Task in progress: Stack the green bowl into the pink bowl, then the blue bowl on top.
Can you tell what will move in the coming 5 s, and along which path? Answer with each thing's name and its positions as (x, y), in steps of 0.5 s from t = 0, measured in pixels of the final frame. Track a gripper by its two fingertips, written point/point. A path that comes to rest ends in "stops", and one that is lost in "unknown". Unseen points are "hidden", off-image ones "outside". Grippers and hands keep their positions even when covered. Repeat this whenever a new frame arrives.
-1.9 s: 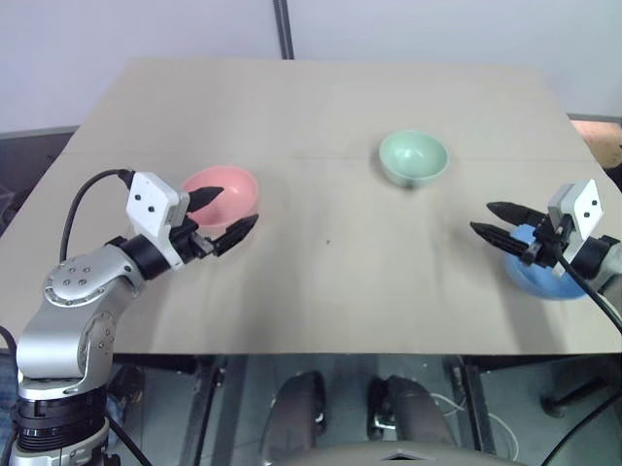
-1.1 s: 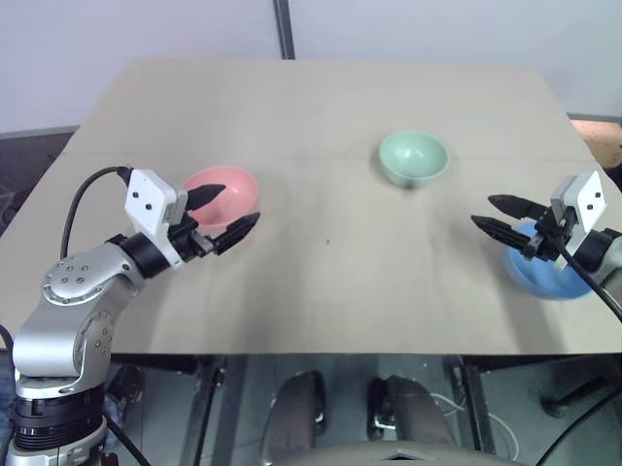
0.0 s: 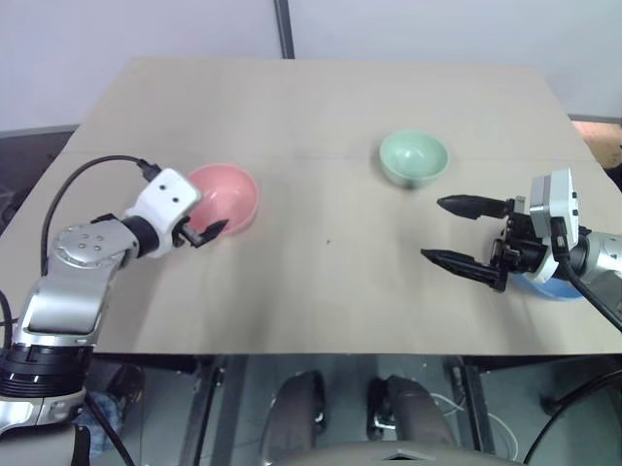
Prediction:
pink bowl: (220, 199) (220, 199) (217, 199) (212, 199) (208, 199) (272, 212) (338, 236) (338, 236) (337, 229) (341, 231) (337, 237)
left gripper: (197, 197)/(229, 219) (218, 191)/(250, 212) (220, 165)/(252, 195) (222, 189)/(247, 210) (224, 214)/(242, 224) (276, 237)/(287, 248) (329, 272)/(330, 281) (329, 262)/(330, 275) (335, 208)/(335, 240) (264, 201)/(274, 232) (230, 206)/(246, 235)
right gripper: (436, 201)/(420, 251) (439, 202)/(422, 251) (443, 205)/(425, 251) (445, 203)/(426, 249) (446, 201)/(427, 246) (445, 198)/(424, 244) (443, 196)/(421, 241) (442, 199)/(421, 244) (443, 198)/(421, 243) (442, 193)/(422, 237) (416, 158)/(395, 198)

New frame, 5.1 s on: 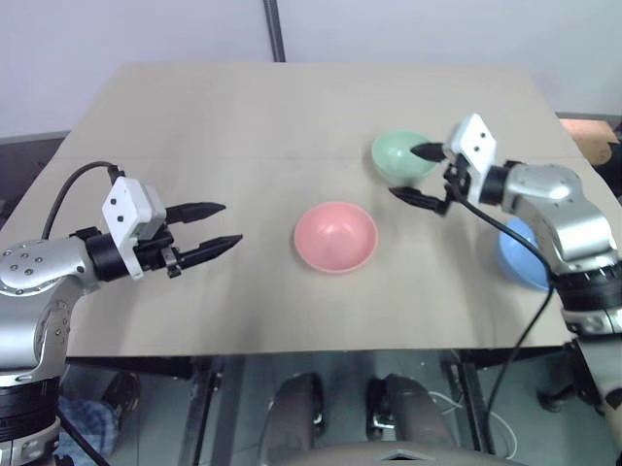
green bowl: (405, 158) (404, 158) (390, 158) (340, 166) (330, 233) (337, 233) stops
blue bowl: (541, 253) (541, 253) (541, 253) (541, 253) (541, 253) (545, 255) (545, 255) (545, 255) (546, 255) (506, 180) (438, 177)
left gripper: (226, 207)/(243, 236) (229, 208)/(246, 237) (234, 209)/(252, 240) (245, 209)/(260, 240) (256, 209)/(269, 241) (267, 209)/(278, 243) (287, 208)/(292, 243) (296, 204)/(298, 238) (296, 205)/(298, 239) (294, 205)/(296, 239) (290, 203)/(293, 236)
right gripper: (409, 149)/(389, 189) (388, 157)/(371, 183) (377, 172)/(372, 183) (334, 199)/(332, 212) (317, 235)/(322, 264) (431, 198)/(423, 222) (517, 201)/(496, 219) (513, 224)/(497, 244) (502, 244)/(493, 257) (470, 196)/(462, 205) (412, 192)/(405, 209)

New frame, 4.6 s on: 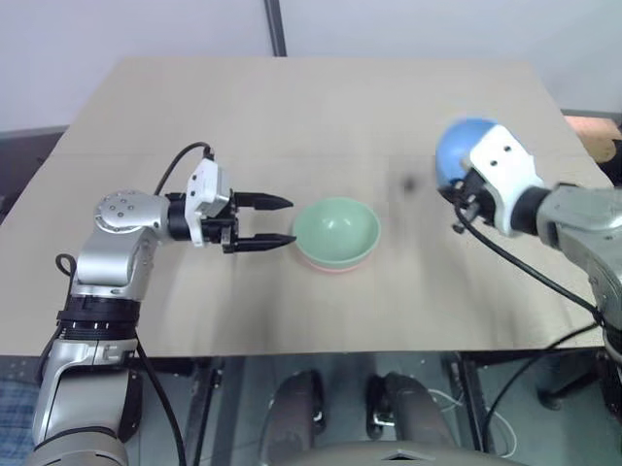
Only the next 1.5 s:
blue bowl: (479, 158) (428, 182) (376, 205) (335, 224)
left gripper: (294, 204)/(296, 238) (289, 203)/(292, 236) (284, 202)/(287, 234) (281, 201)/(285, 234)
right gripper: (448, 182)/(437, 190) (403, 195)/(397, 214) (358, 209)/(356, 237) (331, 207)/(330, 243)

